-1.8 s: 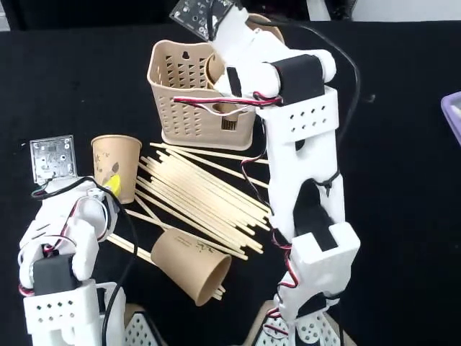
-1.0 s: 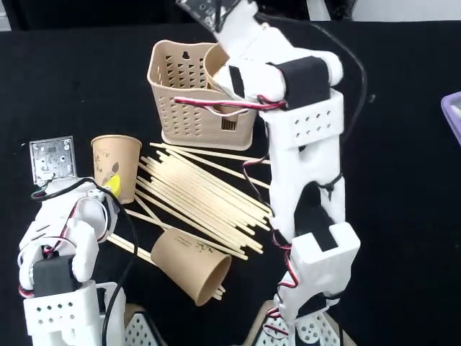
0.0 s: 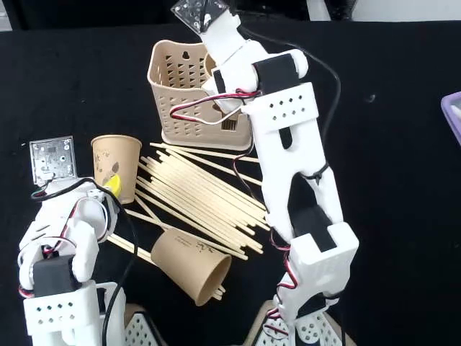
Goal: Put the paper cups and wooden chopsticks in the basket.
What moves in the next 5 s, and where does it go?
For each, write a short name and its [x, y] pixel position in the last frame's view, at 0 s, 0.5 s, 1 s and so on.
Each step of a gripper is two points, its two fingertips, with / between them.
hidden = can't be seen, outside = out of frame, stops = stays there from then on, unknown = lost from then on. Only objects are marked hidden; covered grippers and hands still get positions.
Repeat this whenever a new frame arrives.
brown paper cup: [191, 265] [191, 265] [191, 265] [191, 265] [191, 265] [197, 261] [209, 254] [257, 159] [296, 140] [314, 174] [319, 176]
right gripper: [225, 69]/[247, 58] [251, 89]/[272, 76] [245, 204]/[262, 192] [227, 263]/[240, 245] [215, 275]/[223, 259] [217, 270]/[224, 259] [229, 265]/[235, 258] [278, 167]/[287, 163] [323, 133]/[332, 131] [334, 170]/[342, 171] [334, 172]/[348, 174]

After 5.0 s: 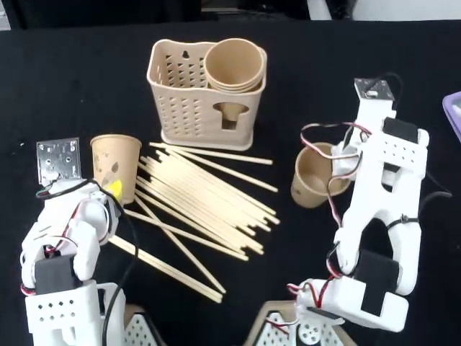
brown paper cup: [319, 176] [319, 173] [307, 96] [247, 58] [236, 54] [233, 54] [232, 64] [231, 72] stops
left gripper: [112, 182]/[120, 180] [112, 182]/[120, 180] [112, 182]/[120, 180] [112, 182]/[120, 180] [112, 182]/[120, 180] [112, 182]/[120, 180] [112, 182]/[120, 180] [109, 177]/[119, 174] [96, 154]/[119, 146] [83, 130]/[118, 117] [81, 138]/[115, 128]
right gripper: [334, 172]/[348, 174] [337, 167]/[346, 167] [339, 89]/[350, 86] [276, 47]/[287, 45] [261, 46]/[271, 44] [261, 50]/[273, 48] [263, 56]/[282, 53] [267, 71]/[289, 67] [278, 119]/[295, 116] [289, 167]/[300, 165] [294, 186]/[303, 185]

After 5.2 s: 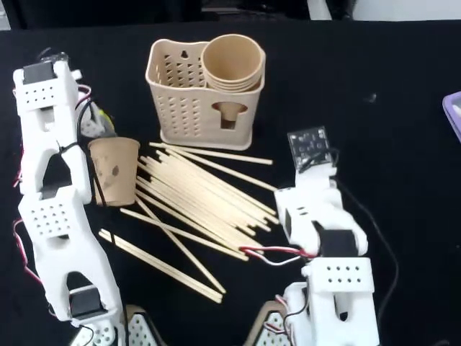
brown paper cup: [115, 170] [108, 180] [91, 195] [78, 191] [66, 190] [59, 197] [51, 200] [51, 199] [52, 202] [50, 204] [50, 206]
left gripper: [84, 150]/[113, 143] [81, 159]/[88, 157] [65, 166]/[71, 164] [55, 176]/[62, 175] [45, 187]/[53, 186] [36, 198]/[43, 196] [32, 201]/[43, 198] [35, 207]/[55, 200] [34, 210]/[54, 202] [30, 213]/[44, 203] [31, 211]/[40, 205]

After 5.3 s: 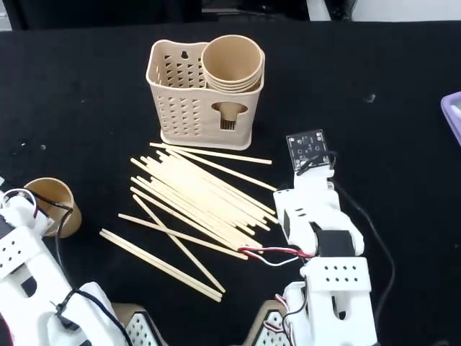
brown paper cup: [50, 207] [73, 117] [108, 43] [191, 33] [214, 42] [223, 56] [232, 69] stops
left gripper: [32, 210]/[39, 206] [45, 126]/[53, 121] [72, 56]/[81, 50] [158, 39]/[168, 34] [184, 39]/[202, 31] [193, 44]/[224, 32] [203, 49]/[245, 33] [195, 81]/[230, 72] [172, 156]/[199, 154] [150, 240]/[168, 252] [151, 249]/[166, 274]
right gripper: [293, 187]/[302, 186] [295, 184]/[308, 184] [296, 181]/[313, 182] stops

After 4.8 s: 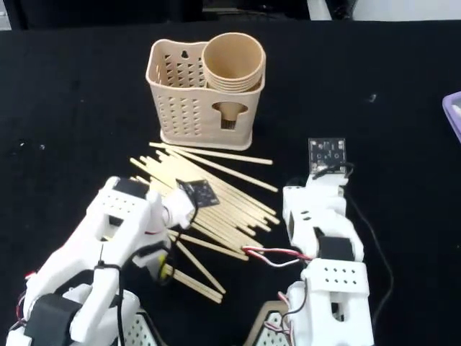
wooden chopstick: [161, 263] [162, 257] [163, 250] [164, 245] [164, 248] [164, 250] [164, 250] [164, 248] [164, 228] [160, 188] [140, 98]
wooden chopstick: [160, 267] [160, 261] [159, 255] [159, 250] [160, 251] [161, 253] [162, 252] [162, 251] [163, 231] [159, 190] [138, 100]
wooden chopstick: [179, 244] [180, 236] [181, 229] [182, 220] [185, 208] [188, 196] [188, 190] [200, 206] [202, 210] stops
wooden chopstick: [183, 236] [185, 231] [186, 226] [187, 222] stops
left gripper: [150, 251]/[166, 277] [153, 247]/[165, 270] [156, 243]/[164, 263] [159, 241]/[163, 258] [162, 243]/[166, 257] [165, 245]/[168, 255] [166, 243]/[171, 259] [166, 243]/[170, 254] [164, 225]/[168, 232] [158, 186]/[163, 191] [137, 96]/[145, 98]

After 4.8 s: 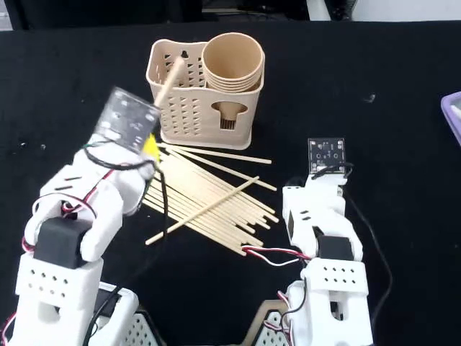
wooden chopstick: [146, 125] [132, 58] [162, 32] [167, 46] [173, 60] [177, 71] stops
wooden chopstick: [145, 128] [128, 59] [158, 33] [163, 47] [168, 60] [171, 71] stops
wooden chopstick: [202, 210] [202, 210] [202, 210] [202, 210] [202, 210] [204, 209] [208, 205] [207, 208] [205, 211] [206, 222] [207, 233]
left gripper: [143, 127]/[150, 130] [128, 50]/[137, 50] [153, 17]/[162, 16] [153, 72]/[165, 71] [153, 126]/[168, 126] [156, 179]/[173, 180] [167, 219]/[183, 223] [167, 223]/[182, 229] [164, 228]/[177, 235] [161, 237]/[172, 249] [157, 246]/[167, 263]

